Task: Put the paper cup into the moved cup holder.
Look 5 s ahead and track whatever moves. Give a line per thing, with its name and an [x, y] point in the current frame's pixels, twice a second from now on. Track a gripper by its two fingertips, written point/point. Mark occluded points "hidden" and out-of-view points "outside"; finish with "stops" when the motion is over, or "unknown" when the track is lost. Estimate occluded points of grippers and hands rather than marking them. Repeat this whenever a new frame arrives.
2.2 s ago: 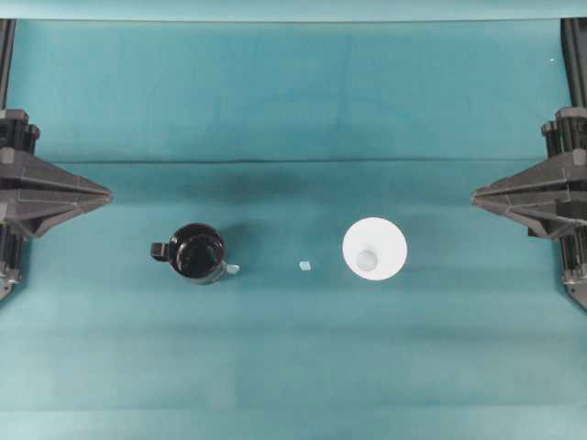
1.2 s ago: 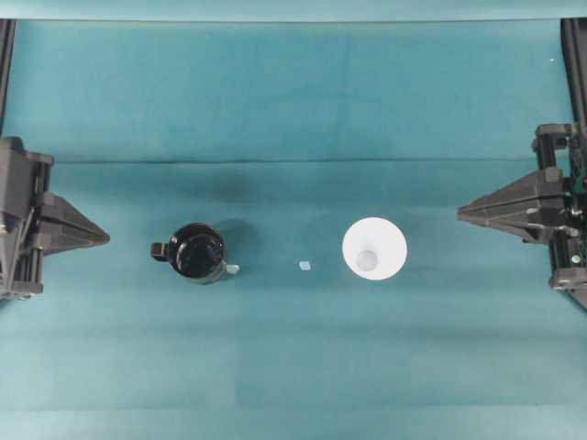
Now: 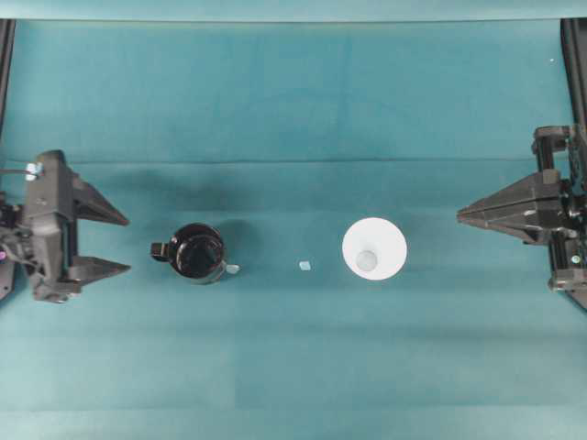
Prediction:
black cup holder with handle: [194, 253] [194, 253] [194, 253] [202, 251] [214, 249] [227, 246] [290, 246] [305, 245] [305, 246] [305, 252] [303, 253]
robot's left gripper: [126, 217]/[127, 271] [163, 222]/[165, 275] [170, 223]/[172, 275] [170, 229]/[172, 268] [170, 247]/[170, 259] [197, 241]/[196, 254] [258, 239]/[257, 252] [277, 239]/[277, 251] [278, 239]/[278, 252] [277, 247]/[277, 260] [276, 249]/[276, 261]

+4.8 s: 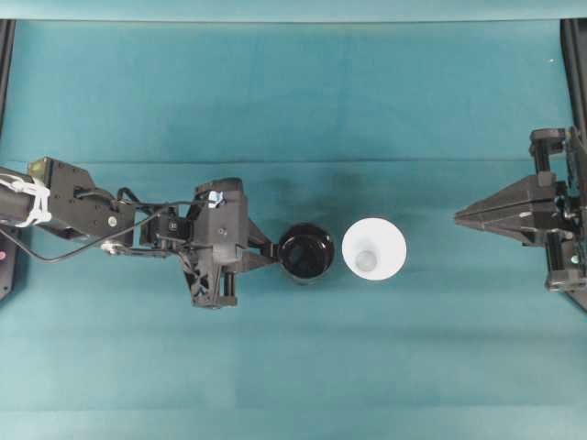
robot's left gripper: [277, 249]/[276, 261] [276, 247]/[276, 263] [276, 229]/[276, 282] [253, 225]/[252, 279] [223, 212]/[221, 270] [187, 203]/[183, 264] [185, 203]/[181, 263] stops
robot's right gripper: [464, 217]/[464, 216] [464, 217]/[464, 216] [464, 217]/[464, 216] [460, 219]/[460, 219] [454, 219]/[454, 218] [451, 216]/[451, 215] [430, 230]/[437, 196] [400, 243]/[420, 190] [378, 249]/[400, 198] [368, 254]/[390, 206] [374, 236]/[379, 226]

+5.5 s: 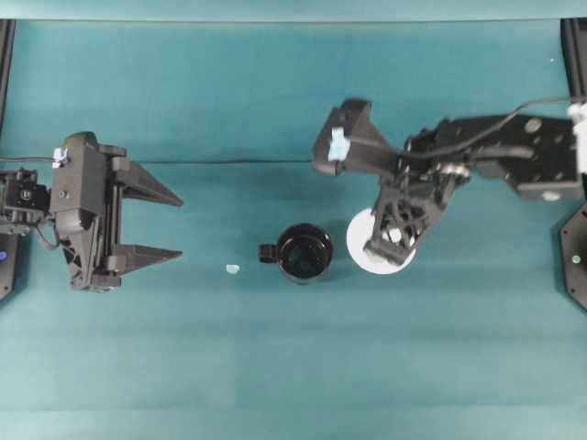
white paper cup: [381, 241] [323, 219] [305, 235] [304, 242] [304, 246] stops
robot's right gripper: [385, 220]/[386, 219] [330, 196]/[331, 195] [309, 214]/[310, 213] [310, 220]/[310, 220] [309, 226]/[309, 226] [308, 233]/[313, 223] [299, 250]/[319, 206] [299, 249]/[319, 203] [310, 243]/[329, 195] [328, 235]/[345, 186] [330, 236]/[348, 186]

